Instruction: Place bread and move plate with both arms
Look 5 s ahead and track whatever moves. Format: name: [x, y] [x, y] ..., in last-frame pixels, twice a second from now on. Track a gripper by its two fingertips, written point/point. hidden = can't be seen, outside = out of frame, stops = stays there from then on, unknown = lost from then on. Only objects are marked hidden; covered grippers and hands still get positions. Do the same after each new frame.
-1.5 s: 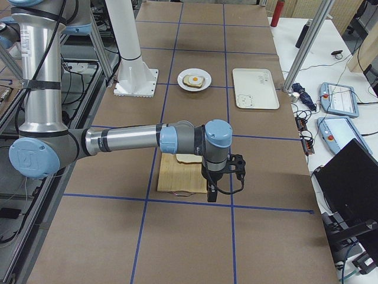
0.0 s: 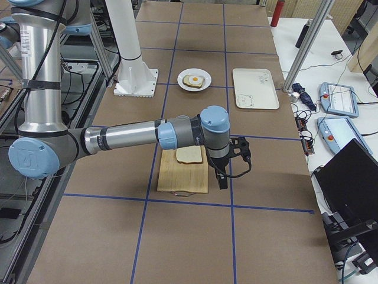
robot's right gripper: [218, 168]/[223, 187] [218, 157]/[221, 177] [216, 148]/[217, 165] [208, 153]/[211, 167] [201, 155]/[203, 167] [197, 158]/[198, 169] [196, 160]/[198, 167] [197, 159]/[197, 162] [197, 158]/[197, 158] [197, 158]/[197, 158] [198, 152]/[198, 155]

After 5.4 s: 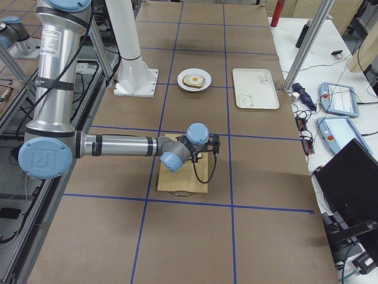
plain bread slice: [189, 151] [188, 151] [188, 151] [188, 151] [188, 150] [188, 150] [188, 150] [188, 149] [188, 149] [187, 146] [187, 143]
robot's right gripper: [194, 148]/[194, 158] [192, 153]/[192, 163] [195, 152]/[195, 160] [194, 152]/[195, 160] [194, 152]/[194, 160] [191, 153]/[192, 161] [188, 155]/[189, 162] [188, 156]/[189, 160] [189, 157]/[189, 158] [187, 153]/[187, 153] [189, 149]/[189, 149]

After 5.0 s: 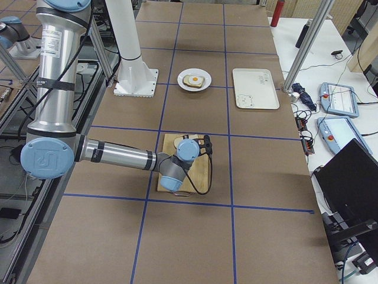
plain bread slice: [187, 143] [197, 119] [208, 96] [208, 80] [197, 70] [195, 72] [195, 76] stops
robot's right gripper: [189, 149]/[189, 149] [202, 134]/[202, 135] [212, 106]/[212, 107] [205, 81]/[205, 81] [193, 72]/[193, 73] [191, 76]/[191, 76] [192, 80]/[192, 81] [191, 82]/[191, 82] [195, 79]/[195, 84] [208, 74]/[207, 87] [227, 89]/[228, 103]

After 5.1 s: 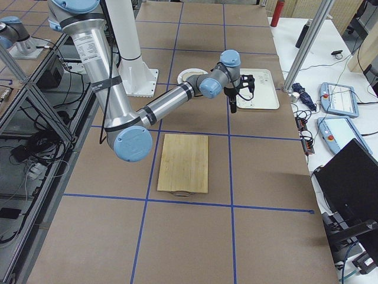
robot's left gripper: outside [225, 7]/[222, 9] [217, 26]/[215, 26] [210, 49]/[209, 49] [204, 63]/[204, 62] [198, 67]/[198, 66] [196, 68]/[196, 67] [196, 68]/[195, 67] [194, 71]/[193, 70] [191, 73]/[191, 72] [191, 73]/[191, 73]
robot's right gripper: [232, 99]/[233, 113] [233, 141]/[239, 157] [207, 181]/[212, 201] [199, 189]/[204, 210] stops

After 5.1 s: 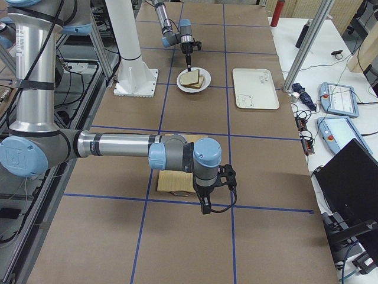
plain bread slice: [190, 78] [195, 77] [204, 74] [219, 72] [252, 71] [260, 77] [260, 81] [259, 83] stops
white round plate: [194, 80] [200, 78] [208, 75] [221, 72] [252, 71] [259, 77] [259, 81] [257, 83] stops
toast with fried egg: [194, 82] [200, 80] [208, 77] [221, 74] [252, 73] [259, 79] [258, 83] [257, 84] stops
robot's left gripper: [191, 72]/[191, 72] [190, 71]/[190, 71] [194, 69]/[194, 69] [213, 64]/[213, 64] [240, 66]/[241, 66] [248, 73]/[249, 73] [243, 80]/[245, 78] [234, 77]/[243, 70] [223, 66]/[230, 61] [217, 54]/[219, 53] [218, 39]/[216, 45]

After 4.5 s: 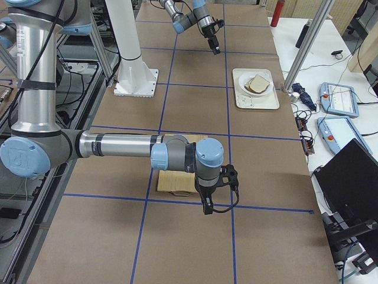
robot's left gripper: [217, 55]/[220, 54] [217, 41]/[215, 46] [225, 22]/[221, 31] [229, 4]/[224, 11] outside/[219, 1] outside/[211, 0] stops
robot's right gripper: [202, 190]/[206, 211] [202, 190]/[206, 211] [201, 191]/[205, 212] [201, 191]/[205, 213] [201, 192]/[205, 213] [200, 192]/[204, 214] [199, 193]/[202, 215] [199, 194]/[202, 215] [201, 194]/[205, 215] [199, 195]/[202, 217] [198, 196]/[201, 217]

